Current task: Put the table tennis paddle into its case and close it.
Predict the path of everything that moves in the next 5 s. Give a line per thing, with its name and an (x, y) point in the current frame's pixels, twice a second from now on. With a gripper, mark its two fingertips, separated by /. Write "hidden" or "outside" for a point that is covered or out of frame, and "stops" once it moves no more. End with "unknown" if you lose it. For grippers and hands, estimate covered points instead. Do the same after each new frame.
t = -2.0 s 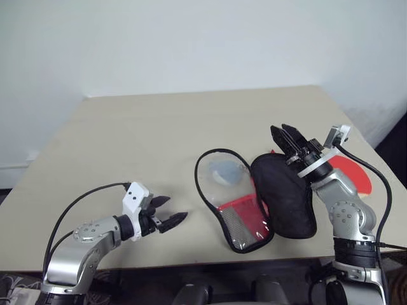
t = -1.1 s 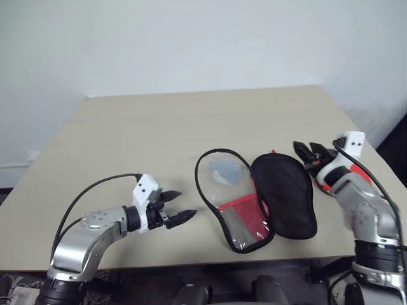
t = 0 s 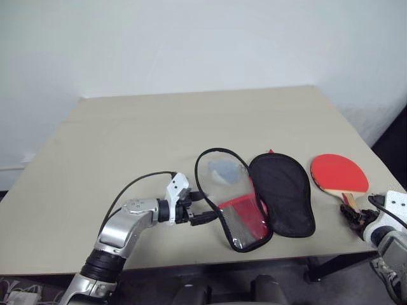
red table tennis paddle: (342, 185) (342, 183) (340, 170) (316, 177) (292, 184) (284, 187) (285, 186) (286, 185) stops
red and black paddle case: (256, 198) (256, 198) (256, 198) (257, 198) (257, 198) (259, 197) (261, 195) (264, 194) (269, 193) (280, 192) (291, 191)
blue plush zipper charm: (225, 173) (225, 173) (225, 173) (225, 173) (225, 173) (226, 172) (229, 171) (231, 170) (233, 168) stops
left gripper: (207, 194)/(220, 215) (206, 197)/(219, 217) (205, 200)/(218, 219) (206, 198)/(219, 218) (208, 197)/(220, 218) (210, 196)/(222, 217) (216, 194)/(227, 216) (222, 193)/(232, 215) (233, 193)/(242, 213) (246, 195)/(255, 207) (259, 197)/(269, 201)
right gripper: (341, 205)/(360, 210) (341, 202)/(356, 206) (338, 190)/(352, 193) (317, 198)/(330, 200) (296, 206)/(309, 206) (292, 204)/(305, 204) (300, 189)/(316, 190) (307, 175)/(326, 175) (315, 161)/(336, 164) (319, 152)/(340, 158) (324, 143)/(345, 152)

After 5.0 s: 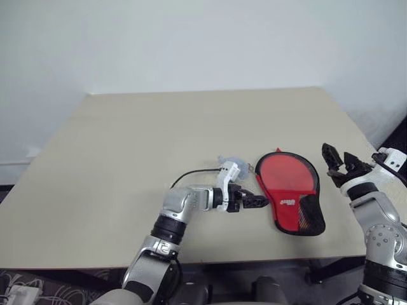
red table tennis paddle: (288, 185) (288, 185) (288, 185) (290, 184) (293, 185) (280, 194) (262, 205) (261, 220) (264, 217) (261, 212) (259, 210)
red and black paddle case: (291, 191) (291, 192) (291, 192) (293, 191) (295, 192) (282, 202) (264, 215) (261, 233) (265, 230) (262, 223) (259, 221)
blue plush zipper charm: (234, 168) (235, 168) (235, 168) (236, 167) (236, 167) (229, 169) (219, 172) (217, 177) (218, 177) stops
left gripper: (259, 197)/(269, 201) (276, 202)/(283, 202) (284, 205)/(292, 203) (284, 212)/(287, 210) (284, 215)/(286, 213) (265, 225)/(267, 223) (239, 236)/(241, 234) (239, 261)/(241, 259) (245, 257)/(247, 255) (240, 246)/(242, 244) (233, 238)/(236, 235)
right gripper: (324, 143)/(345, 152) (325, 144)/(347, 153) (329, 147)/(350, 157) (335, 148)/(357, 160) (340, 152)/(362, 165) (337, 152)/(360, 165) (332, 151)/(355, 161) (331, 155)/(355, 165) (326, 152)/(350, 161) (324, 153)/(348, 162) (323, 154)/(347, 163)

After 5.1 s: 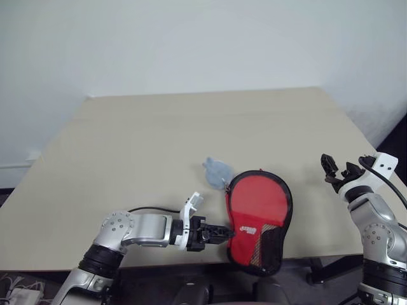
blue plush zipper charm: (219, 174) (218, 174) (217, 174) (216, 174) (215, 175) (215, 175) (214, 176) (214, 176) (214, 177) (227, 157) (268, 155)
left gripper: (231, 236)/(235, 233) (229, 217)/(239, 217) (241, 189)/(258, 207) (246, 195)/(260, 219) (245, 196)/(259, 219) (243, 196)/(258, 219) (242, 196)/(258, 218) (242, 195)/(258, 216) (242, 194)/(258, 214) (245, 191)/(259, 212) (248, 189)/(262, 211)
right gripper: (322, 154)/(347, 163) (316, 144)/(339, 151) (285, 138)/(306, 140) (247, 140)/(264, 139) (232, 148)/(247, 149) (217, 156)/(230, 159) (209, 164)/(219, 166) (205, 168)/(211, 169) (207, 172)/(211, 173) (226, 149)/(228, 152) (270, 148)/(271, 152)

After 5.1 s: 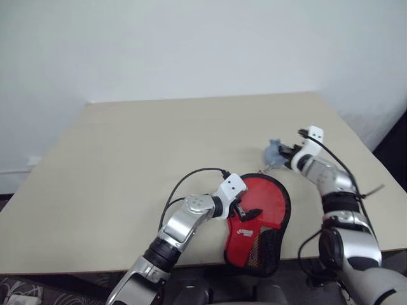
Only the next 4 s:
red table tennis paddle: (258, 211) (262, 213) (266, 215) (270, 217) (270, 219) (269, 218) (267, 217) stops
red and black paddle case: (258, 223) (262, 224) (266, 227) (269, 229) (269, 230) (268, 230) (267, 228) stops
blue plush zipper charm: (277, 154) (309, 185) (326, 219) (321, 252) (311, 275) (309, 268) (305, 241) (307, 236) (305, 236)
left gripper: (249, 189)/(263, 211) (254, 189)/(267, 212) (259, 189)/(271, 214) (262, 191)/(274, 216) (262, 193)/(275, 217) (261, 192)/(273, 217) (260, 192)/(272, 216) (259, 192)/(271, 216) (252, 187)/(266, 208)
right gripper: (279, 148)/(280, 152) (312, 178)/(314, 182) (328, 212)/(330, 216) (321, 248)/(324, 250) (309, 272)/(313, 272) (309, 262)/(313, 263) (309, 231)/(314, 233) (317, 212)/(329, 215) (321, 191)/(336, 195)

